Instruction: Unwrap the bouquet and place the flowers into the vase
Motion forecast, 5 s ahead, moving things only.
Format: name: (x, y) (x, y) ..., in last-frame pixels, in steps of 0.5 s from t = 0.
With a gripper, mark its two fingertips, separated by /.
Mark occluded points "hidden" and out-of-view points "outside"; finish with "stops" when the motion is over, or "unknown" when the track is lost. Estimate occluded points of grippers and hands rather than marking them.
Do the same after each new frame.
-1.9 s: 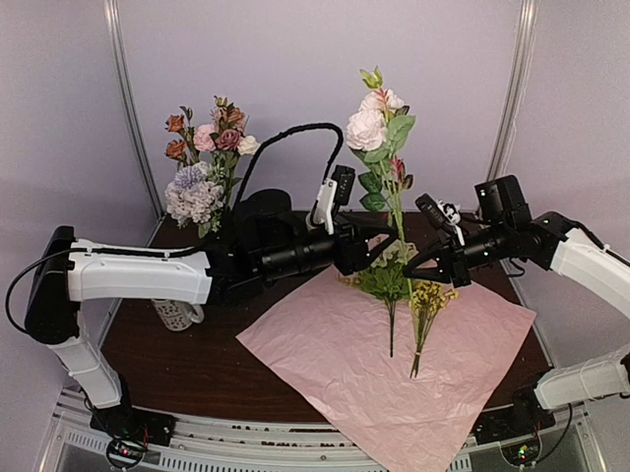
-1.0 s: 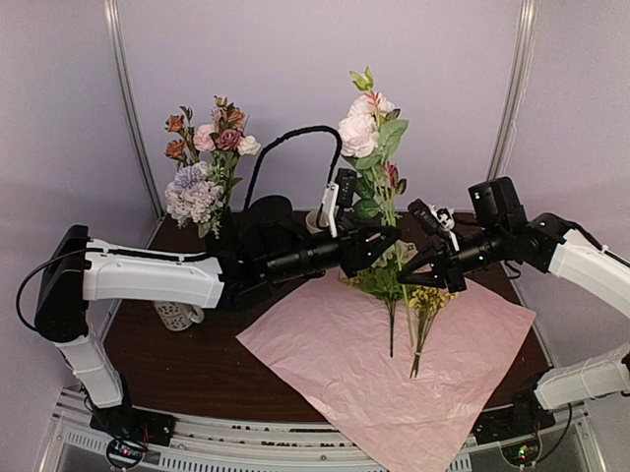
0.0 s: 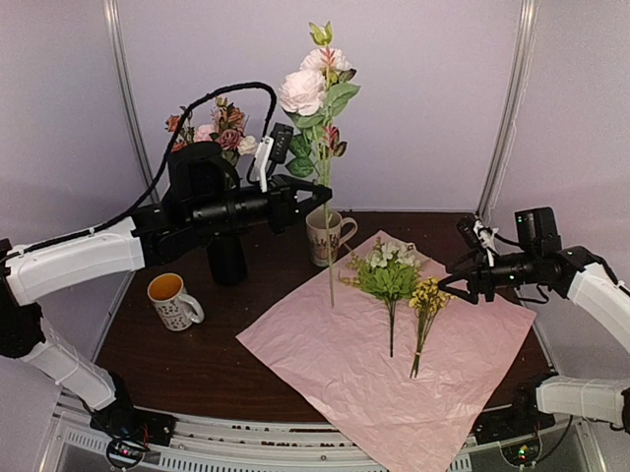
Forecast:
pale pink rose stem: (318, 120) (236, 74) (235, 76) (252, 77) (259, 78) (258, 84) (256, 95) (257, 117) (260, 126) (259, 124) (273, 136)
robot's left gripper: (329, 192)/(330, 193) (240, 134)/(242, 135) (229, 128)/(231, 129) (242, 125)/(244, 125) (249, 126)/(251, 127) (246, 135)/(248, 136) (241, 141)/(243, 142) (242, 169)/(244, 170) (236, 165)/(246, 171) (244, 148)/(249, 151) (242, 159)/(242, 159)

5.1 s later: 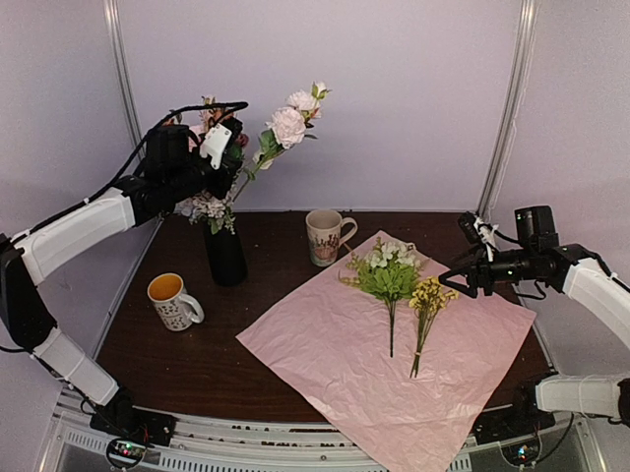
pale pink rose stem: (277, 140) (270, 136) (263, 147) (268, 155) (275, 158) (285, 149) (287, 146) (287, 144) (286, 141) (278, 146) (263, 148)
robot's left gripper: (239, 164)/(239, 164) (236, 163)/(236, 163) (230, 154)/(234, 157) (221, 158)/(233, 169) (241, 164)/(253, 179) (252, 157)/(261, 168) (256, 158)/(267, 172) (238, 167)/(250, 182) (256, 165)/(265, 176) (253, 165)/(254, 167) (233, 178)/(234, 179)
robot's right gripper: (440, 279)/(448, 265) (409, 230)/(417, 218) (387, 238)/(396, 225) (413, 273)/(422, 253) (417, 278)/(427, 258) (422, 276)/(432, 257) stops

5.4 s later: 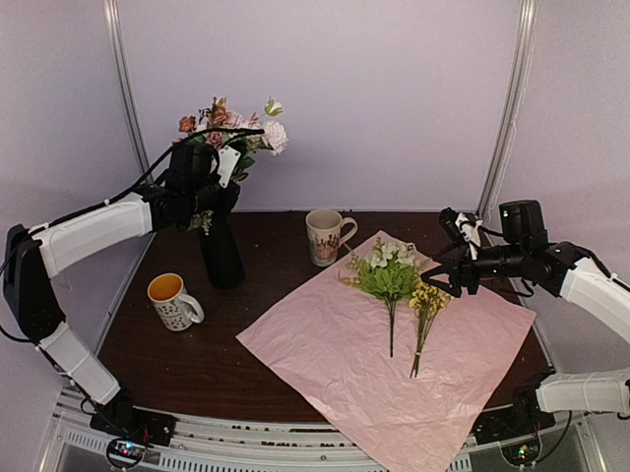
pale pink rose stem: (251, 149) (244, 152) (239, 156) (237, 164) (230, 166) (225, 167) (232, 173) stops
robot's left gripper: (229, 186)/(231, 187) (221, 195)/(223, 196) (217, 196)/(225, 199) (212, 184)/(226, 190) (210, 168)/(225, 174) (199, 158)/(215, 165) (218, 184)/(231, 191) (197, 199)/(215, 211) (201, 196)/(218, 209) (317, 256)/(332, 272) (379, 303)/(393, 311)
robot's right gripper: (423, 277)/(433, 258) (422, 279)/(432, 260) (421, 280)/(431, 261) (421, 280)/(431, 261) (421, 280)/(431, 262) (420, 281)/(430, 262) (420, 281)/(430, 263) (420, 284)/(430, 265) (421, 285)/(430, 266) (435, 273)/(448, 259) (445, 265)/(459, 253)

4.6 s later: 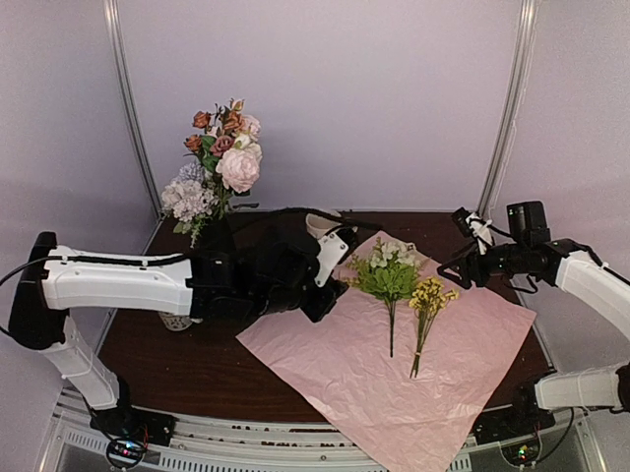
green and white flower bunch: (387, 280) (387, 280) (387, 280) (389, 280) (395, 268) (400, 242) (398, 166) (394, 136) (391, 136) (387, 143) (386, 153)
robot's left gripper: (331, 272)/(346, 286) (388, 306)/(399, 312) (388, 329)/(396, 331) (392, 331)/(399, 333) (397, 329)/(397, 329) (383, 302)/(384, 302) (396, 243)/(397, 243) (402, 220)/(403, 220) (403, 217)/(408, 218) (396, 207)/(407, 211) (391, 195)/(402, 198)
robot's right gripper: (439, 270)/(453, 257) (445, 265)/(459, 253) (444, 266)/(459, 254) (444, 267)/(458, 256) (444, 267)/(458, 255) (443, 266)/(457, 255) (435, 253)/(440, 240) (409, 260)/(409, 250) (401, 254)/(401, 253) (405, 270)/(405, 269) (407, 273)/(407, 273)

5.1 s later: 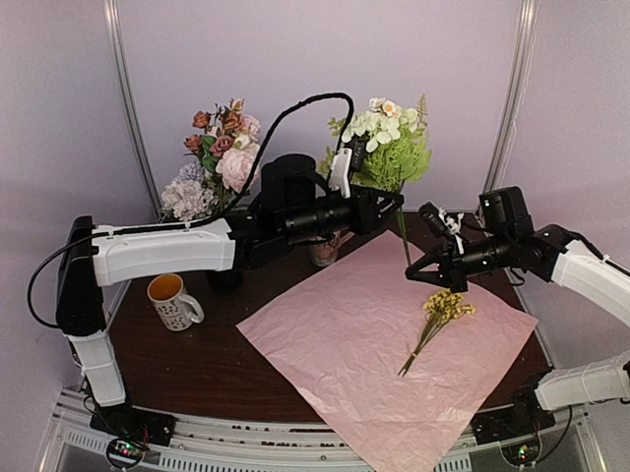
green and white flower bunch: (386, 154) (389, 156) (350, 124) (143, 55) (129, 113) (126, 119) (124, 123) (128, 129) (146, 138) (164, 147) (171, 151)
robot's left gripper: (391, 197)/(401, 199) (399, 199)/(401, 200) (364, 178)/(364, 178) (181, 103)/(181, 103) (149, 147)/(149, 147) (118, 136)/(119, 135) (128, 151)/(128, 150) (159, 157)/(159, 157) (172, 156)/(173, 155) (183, 170)/(183, 170) (187, 182)/(187, 181)
robot's right gripper: (407, 274)/(407, 274) (408, 274)/(408, 273) (423, 286)/(428, 268) (432, 290)/(440, 274) stops

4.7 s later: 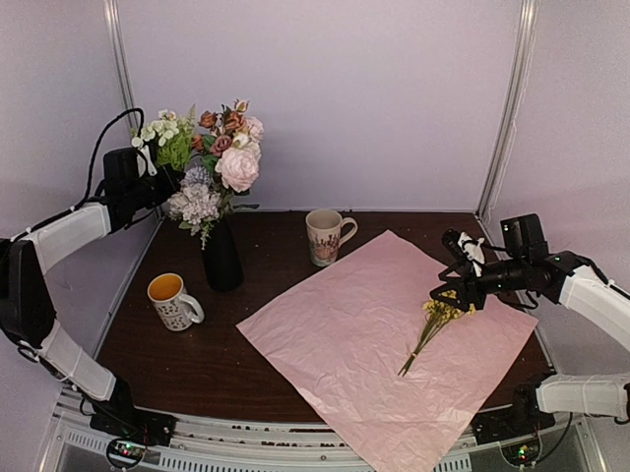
pale pink rose stem: (233, 175) (237, 174) (242, 172) (248, 168) (254, 164) (254, 166) (251, 170) (245, 173) stops
green and white flower bunch: (169, 149) (171, 152) (175, 156) (179, 162) (184, 167) (182, 170) (180, 168) (185, 167) (181, 170) (180, 171) (179, 177)
robot's left gripper: (185, 178)/(186, 178) (188, 182)/(188, 182) (197, 184)/(198, 184) (198, 191)/(198, 191) (208, 201)/(209, 200) (189, 206)/(198, 203) (180, 196)/(188, 192) (188, 188)/(188, 188) (191, 205)/(191, 205) (161, 190)/(173, 185) (168, 137)/(178, 134)
robot's right gripper: (432, 294)/(440, 278) (432, 294)/(439, 278) (432, 295)/(439, 278) (431, 297)/(438, 280) (431, 297)/(438, 280) (430, 298)/(437, 281) (429, 298)/(437, 282) (430, 298)/(437, 282) (429, 299)/(436, 283) (430, 298)/(437, 282) (437, 278)/(448, 264)

